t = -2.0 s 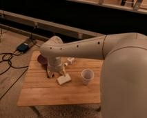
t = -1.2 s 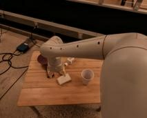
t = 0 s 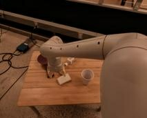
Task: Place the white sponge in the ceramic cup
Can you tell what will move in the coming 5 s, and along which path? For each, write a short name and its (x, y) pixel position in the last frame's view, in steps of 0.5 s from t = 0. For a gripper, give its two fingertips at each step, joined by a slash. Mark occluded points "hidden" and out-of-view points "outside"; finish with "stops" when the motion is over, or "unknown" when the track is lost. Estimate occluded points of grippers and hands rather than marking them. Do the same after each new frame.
robot's right gripper: (51, 77)/(66, 76) (51, 77)/(66, 76) (51, 77)/(66, 76) (56, 77)/(69, 76) (58, 78)/(70, 76) (56, 84)/(66, 77) (58, 86)/(65, 76) (59, 85)/(64, 75) (60, 84)/(62, 74) (60, 86)/(62, 75) (60, 86)/(62, 75)

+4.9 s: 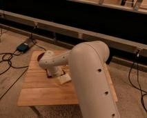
white sponge: (64, 79) (64, 79) (64, 79) (64, 79) (65, 79) (65, 78) (66, 76) (68, 74) (73, 73) (77, 73) (80, 72)
robot's right gripper: (60, 86)/(62, 75) (61, 86)/(61, 75) (61, 86)/(59, 75) (61, 88)/(59, 77) (62, 87)/(60, 77) (62, 87)/(60, 77) (63, 82)/(62, 79) (64, 77)/(65, 76) (68, 74)/(68, 73) (69, 69)/(69, 68) (75, 70)/(75, 70)

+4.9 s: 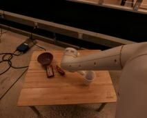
robot's right gripper: (74, 70)/(74, 69) (76, 69)/(77, 68) (77, 67)/(78, 67) (81, 71)/(81, 71) (83, 74)/(84, 73) (83, 75)/(87, 70) (81, 77)/(89, 67) stops

